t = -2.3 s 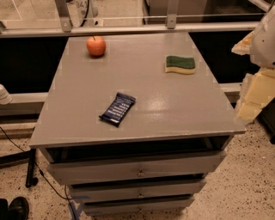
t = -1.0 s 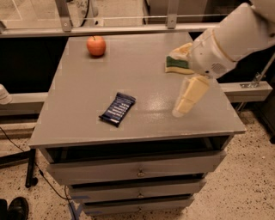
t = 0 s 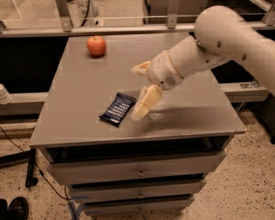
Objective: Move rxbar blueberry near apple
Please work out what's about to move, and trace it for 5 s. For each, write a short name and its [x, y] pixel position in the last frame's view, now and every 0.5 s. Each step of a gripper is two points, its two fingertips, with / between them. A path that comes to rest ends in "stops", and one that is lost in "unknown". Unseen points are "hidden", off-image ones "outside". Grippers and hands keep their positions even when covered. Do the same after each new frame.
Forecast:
dark blue snack bar: [118, 109] [118, 109] [118, 109] [117, 107] [119, 107] [129, 106] [147, 95] [160, 83] [162, 76] [154, 69] [148, 69]
robot gripper with yellow fingers: [135, 118]/[132, 70] [127, 121]/[125, 79] [120, 122]/[118, 86] [116, 116]/[115, 91] [118, 109]/[118, 93] [128, 98]/[127, 91] [146, 81]/[144, 77] [158, 67]/[156, 64] [159, 60]/[157, 56] [149, 53]/[147, 49] [139, 44]/[137, 41]

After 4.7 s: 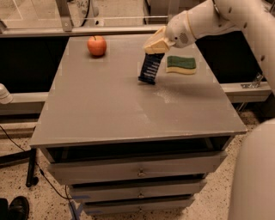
dark blue snack bar: [152, 66] [147, 70] stops
robot gripper with yellow fingers: [146, 51]/[144, 47] [136, 41]/[133, 38] [124, 35]/[122, 31] [123, 35]/[121, 31] [121, 37]/[119, 32] [120, 45]/[122, 24] [122, 49]/[129, 12] [127, 63]/[124, 23] [133, 76]/[126, 37] [142, 77]/[138, 43] [143, 77]/[144, 45]

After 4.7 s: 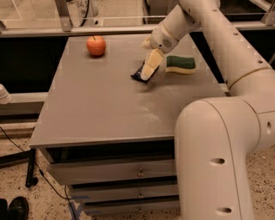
robot gripper with yellow fingers: [144, 78]/[143, 45] [142, 76]/[144, 45] [140, 74]/[145, 45] [134, 71]/[140, 50] [135, 66]/[137, 56] [137, 60]/[135, 57] [136, 56]/[134, 53] [135, 49]/[133, 45] [134, 46]/[132, 42] [136, 51]/[134, 47] [139, 65]/[142, 46]

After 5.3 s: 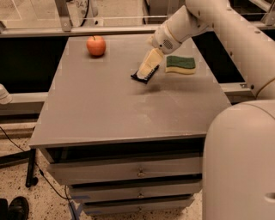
dark blue snack bar: [145, 72] [145, 72] [145, 72] [145, 72] [145, 72] [145, 71] [144, 70] [141, 63] [134, 55] [132, 55] [127, 55]
robot gripper with yellow fingers: [140, 76]/[148, 41] [141, 78]/[149, 44] [143, 80]/[150, 46] [143, 83]/[150, 50] [141, 84]/[150, 53] [139, 82]/[145, 59] [139, 78]/[140, 64] [136, 70]/[139, 56] [129, 62]/[132, 47] [127, 62]/[130, 47] [122, 62]/[125, 47]

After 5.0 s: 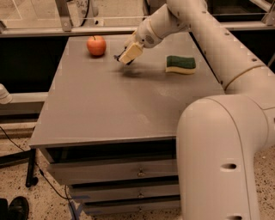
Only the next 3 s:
dark blue snack bar: [127, 55] [116, 52] [111, 51] [108, 51] [107, 52] [107, 54] [107, 55]
robot gripper with yellow fingers: [122, 62]/[125, 47] [111, 58]/[114, 44] [105, 56]/[109, 42] [102, 56]/[105, 42] [105, 57]/[110, 38] [109, 59]/[117, 34] [114, 61]/[125, 29]

